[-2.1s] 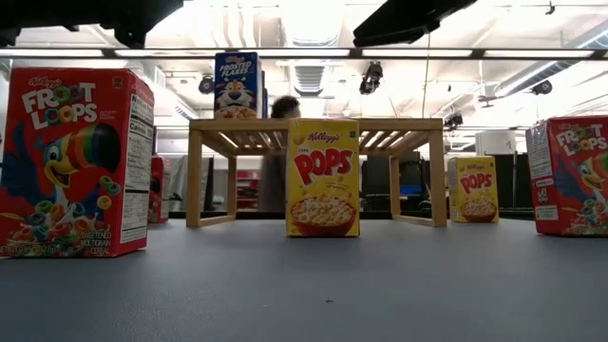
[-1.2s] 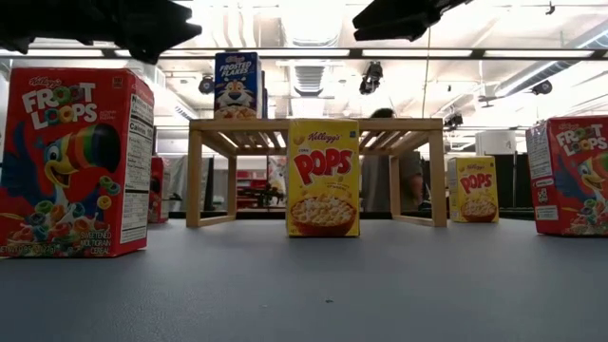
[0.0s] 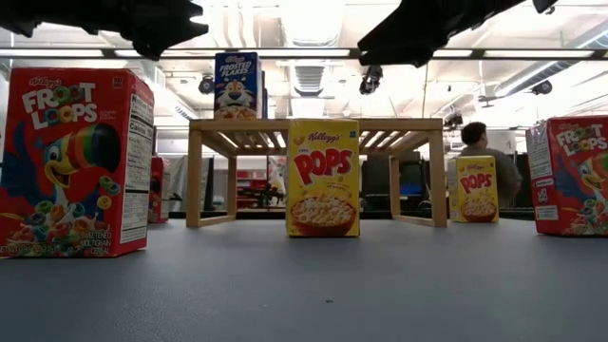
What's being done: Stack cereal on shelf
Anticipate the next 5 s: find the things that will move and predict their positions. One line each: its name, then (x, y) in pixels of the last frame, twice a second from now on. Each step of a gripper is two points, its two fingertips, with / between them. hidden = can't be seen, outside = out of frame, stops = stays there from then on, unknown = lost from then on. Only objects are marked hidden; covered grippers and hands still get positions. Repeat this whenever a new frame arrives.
yellow Corn Pops cereal box: (323, 178) (323, 178) (323, 178) (323, 178) (322, 169) (317, 110) (310, 48) (310, 68) (309, 89) (308, 111) (309, 111)
robot's left gripper: (207, 28)/(201, 13) (214, 41)/(209, 26) (215, 47)/(210, 32) (214, 52)/(209, 38) (213, 55)/(208, 41) (213, 54)/(208, 39) (214, 52)/(209, 36) (214, 47)/(210, 30) (214, 47)/(210, 31) (214, 53)/(209, 37) (213, 56)/(208, 41)
robot's right gripper: (356, 49)/(358, 62) (345, 83)/(345, 95) (321, 122)/(322, 134) (325, 154)/(326, 161) (328, 148)/(327, 153) (317, 79)/(317, 89) (316, 20)/(318, 27) (316, 66)/(318, 70) (306, 97)/(307, 99) (312, 98)/(313, 101) (312, 106)/(312, 109)

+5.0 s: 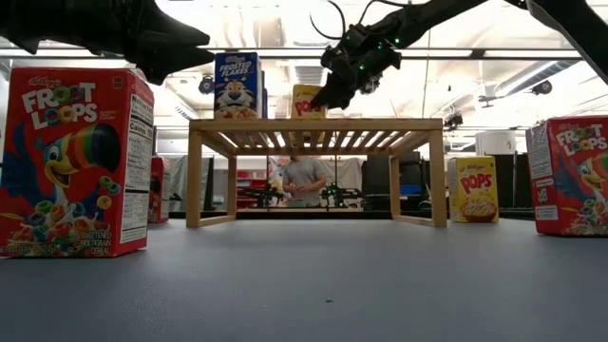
robot's left gripper: (213, 56)/(208, 41) (213, 57)/(208, 43) (212, 61)/(207, 48) (212, 59)/(207, 46) (212, 60)/(207, 45) (212, 63)/(206, 49) (191, 65)/(180, 52) (88, 63)/(72, 32) outside outside outside
robot's right gripper: (312, 106)/(312, 109) (312, 106)/(313, 111) (314, 101)/(315, 106) (320, 101)/(321, 105) (324, 103)/(325, 106) (353, 92)/(353, 94) (372, 68)/(371, 76) (378, 71)/(376, 79) (379, 69)/(377, 75) (377, 61)/(375, 69) (373, 50)/(368, 60)

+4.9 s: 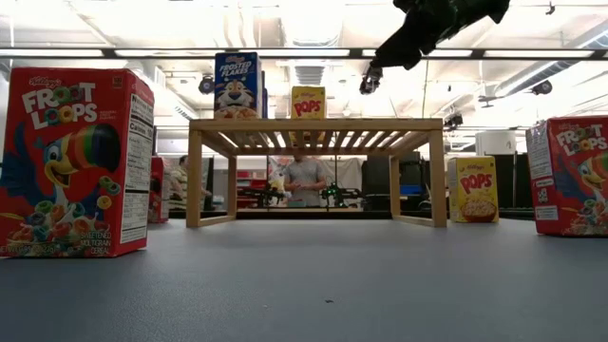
yellow Corn Pops cereal box: hidden hidden hidden hidden hidden hidden hidden hidden hidden (225, 25) (242, 41)
robot's left gripper: outside outside outside outside outside outside outside outside (147, 4)/outside (200, 23)/(197, 1) (221, 46)/(220, 29)
robot's right gripper: (373, 53)/(369, 62) (371, 47)/(367, 58) (371, 47)/(367, 57) (370, 45)/(366, 56) (367, 42)/(364, 53) (367, 41)/(364, 52) (367, 41)/(364, 52) (367, 40)/(362, 53) (346, 5)/(337, 27) (305, 5)/(296, 30) (267, 22)/(261, 46)

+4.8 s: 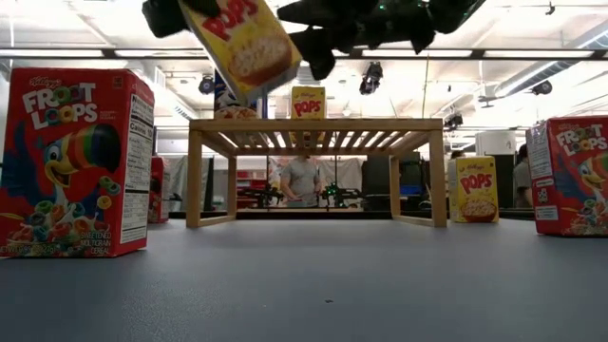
yellow Corn Pops cereal box: (239, 40) (246, 43) (252, 46) (257, 47) (259, 45) (270, 34) (291, 54) (313, 82) (312, 98) stops
robot's left gripper: (216, 34)/(214, 15) (219, 52)/(219, 36) (227, 48)/(228, 32) (235, 40)/(235, 23) (234, 36)/(234, 15) outside outside outside outside outside (201, 4)/outside
robot's right gripper: (277, 19)/(271, 43) (263, 23)/(256, 48) (261, 21)/(255, 46) (261, 26)/(255, 49) (260, 31)/(256, 46) (265, 24)/(263, 37) (318, 28)/(319, 35) (318, 73)/(319, 78) (315, 90)/(317, 94) (311, 99)/(312, 103) (310, 99)/(312, 105)

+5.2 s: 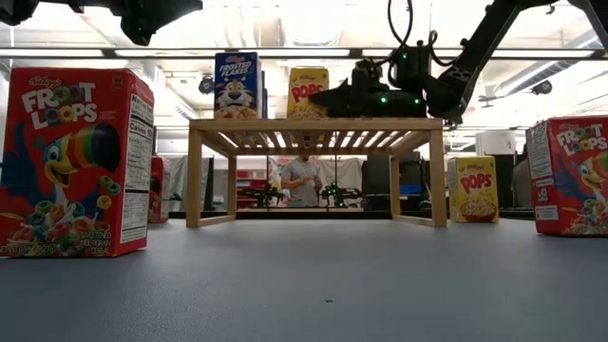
robot's left gripper: (201, 4)/outside (201, 4)/outside (201, 3)/outside (206, 11)/outside (206, 10)/outside (206, 12)/outside (205, 21)/(199, 1) (204, 30)/(197, 12) (204, 30)/(197, 11) (204, 36)/(197, 19) (204, 39)/(197, 21)
robot's right gripper: (310, 98)/(312, 105) (317, 91)/(319, 99) (370, 69)/(373, 72) (427, 97)/(430, 95) (449, 121)/(454, 118) (458, 141)/(459, 137) (455, 154)/(454, 153) (448, 143)/(448, 142) (462, 148)/(462, 147) (462, 168)/(461, 167) (465, 171)/(465, 170)

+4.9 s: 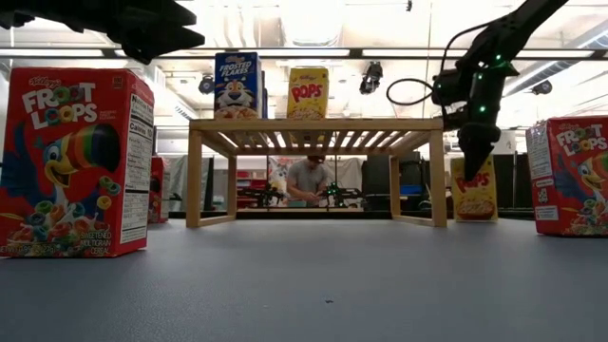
yellow Corn Pops cereal box: (474, 189) (457, 134) (432, 66) (386, 28) (344, 37) (327, 56) (317, 75) (313, 81) (307, 85) stops
robot's left gripper: (204, 39)/(197, 21) (204, 38)/(197, 20) (204, 35)/(198, 15) (205, 32)/(199, 9) (205, 33)/(199, 9) (205, 34)/(199, 10) (204, 35)/(199, 10) (204, 38)/(198, 14) (204, 39)/(198, 15) (204, 39)/(198, 14) (180, 60)/(183, 45)
robot's right gripper: (466, 175)/(466, 174) (460, 141)/(462, 140) (430, 47)/(430, 54) (388, 12)/(384, 22) (344, 20)/(341, 29) (322, 52)/(319, 59) (315, 69)/(313, 74) (312, 69)/(312, 75) (312, 68)/(311, 76) (330, 40)/(327, 50) (362, 22)/(357, 35)

